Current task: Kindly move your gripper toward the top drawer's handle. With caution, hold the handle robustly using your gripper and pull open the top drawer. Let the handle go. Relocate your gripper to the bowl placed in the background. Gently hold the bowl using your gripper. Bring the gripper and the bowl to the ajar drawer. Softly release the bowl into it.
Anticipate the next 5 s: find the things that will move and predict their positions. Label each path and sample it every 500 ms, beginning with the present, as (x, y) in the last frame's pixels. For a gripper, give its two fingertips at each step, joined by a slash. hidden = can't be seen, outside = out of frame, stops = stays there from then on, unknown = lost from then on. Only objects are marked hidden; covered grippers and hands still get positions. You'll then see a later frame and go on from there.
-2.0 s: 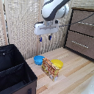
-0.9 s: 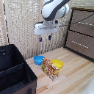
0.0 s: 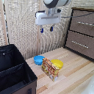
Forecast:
gripper: (51, 31)/(43, 32) (55, 30)/(47, 32) (58, 29)/(51, 34) (60, 28)/(54, 34) (61, 26)/(55, 32) (64, 23)/(58, 31) (72, 22)/(67, 30) (80, 22)/(76, 30) (88, 21)/(83, 29) (88, 22)/(83, 30) (88, 23)/(86, 25)

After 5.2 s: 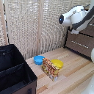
brown fabric drawer with metal handle: (84, 23) (82, 25) (80, 27) (78, 28) stops
gripper: (88, 23)/(87, 24) (81, 25)/(81, 27) (76, 28)/(76, 29) (75, 29)/(74, 32) (75, 28)/(73, 36) (76, 28)/(73, 37) (70, 32)/(66, 40) (62, 35)/(56, 41) (55, 38)/(48, 43) (53, 44)/(46, 48) (49, 49)/(42, 52)

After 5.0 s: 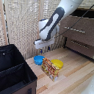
blue plastic bowl: (39, 60) (39, 60) (38, 60) (36, 60) (34, 60) (33, 56) (34, 47) (35, 36) (36, 24) (38, 12) (47, 4)
gripper: (49, 49)/(42, 52) (45, 55)/(38, 56) (41, 59)/(34, 60) (41, 60)/(34, 61) (39, 60)/(37, 61) (38, 57)/(38, 57) (40, 48)/(39, 48) (41, 36)/(40, 36) (42, 25)/(42, 25) (44, 12)/(44, 12) (54, 2)/(53, 3)

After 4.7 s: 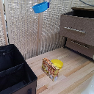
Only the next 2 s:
blue plastic bowl: (40, 7) (51, 1) (64, 0) (73, 1) (79, 1)
gripper: (47, 8)/(47, 8) outside outside outside (91, 1)/(90, 1)

